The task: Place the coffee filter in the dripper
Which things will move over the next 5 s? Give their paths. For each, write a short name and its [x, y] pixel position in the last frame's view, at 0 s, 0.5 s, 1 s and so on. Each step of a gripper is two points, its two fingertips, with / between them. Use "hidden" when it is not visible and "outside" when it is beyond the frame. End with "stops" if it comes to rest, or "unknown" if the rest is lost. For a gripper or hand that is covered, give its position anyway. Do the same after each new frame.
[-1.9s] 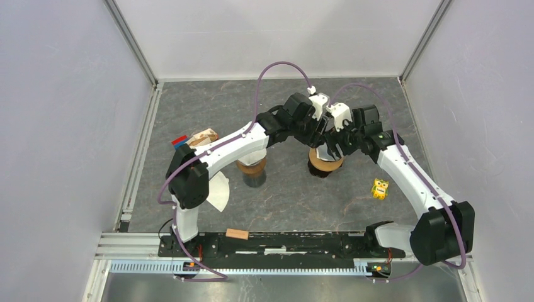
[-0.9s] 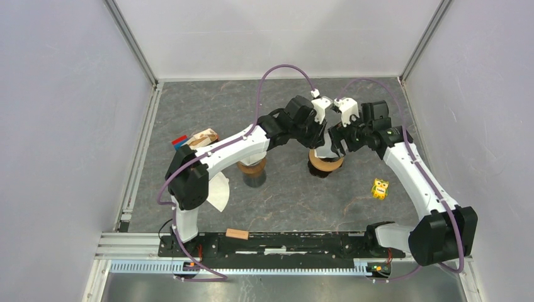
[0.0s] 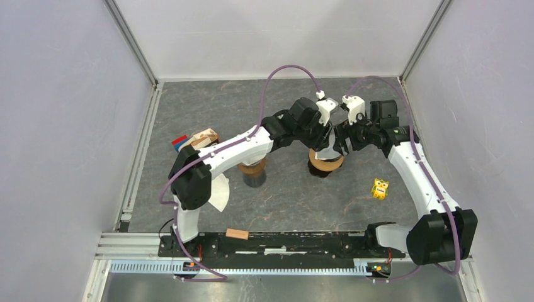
robot's left gripper: [321, 140]/[328, 145] [320, 140]/[328, 146] [318, 140]/[327, 146] [322, 141]/[332, 149] [316, 135]/[326, 145] [315, 134]/[325, 145] [311, 135]/[322, 146] stops

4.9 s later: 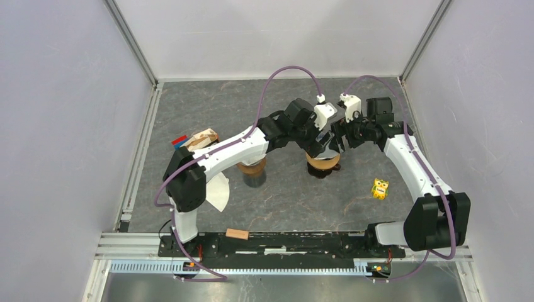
robot's left gripper: [310, 134]/[324, 150] [310, 124]/[325, 138] [313, 129]/[327, 143] [310, 128]/[324, 140] [308, 129]/[323, 140] [309, 130]/[322, 142] [309, 131]/[323, 144] [311, 130]/[325, 143] [314, 131]/[328, 146] [311, 127]/[325, 141] [305, 127]/[320, 140]

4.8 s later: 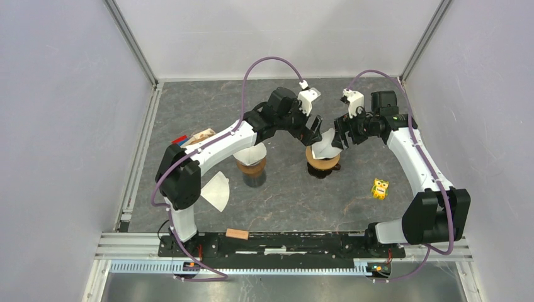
robot's right gripper: [333, 144]/[348, 135] [330, 144]/[344, 135] [328, 150]/[340, 143] [327, 150]/[339, 143] [329, 146]/[341, 138] [329, 144]/[341, 137] [330, 143]/[341, 136] stops

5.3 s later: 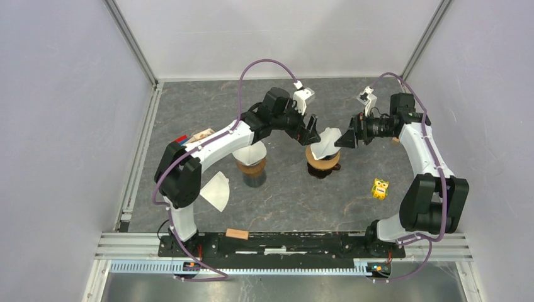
robot's left gripper: [306, 127]/[320, 139] [305, 129]/[319, 141] [305, 133]/[318, 144] [305, 132]/[318, 143] [304, 132]/[318, 143] [306, 129]/[319, 141] [307, 127]/[320, 139] [309, 125]/[321, 137] [309, 118]/[323, 131] [270, 102]/[288, 112] [206, 96]/[229, 101]
robot's right gripper: [335, 143]/[345, 137] [335, 148]/[343, 142] [334, 147]/[342, 142] [334, 148]/[342, 142] [335, 141]/[344, 135] [335, 141]/[344, 135] [336, 141]/[345, 135] [337, 141]/[347, 135] [341, 135]/[354, 125] [349, 127]/[366, 112] [353, 112]/[375, 95]

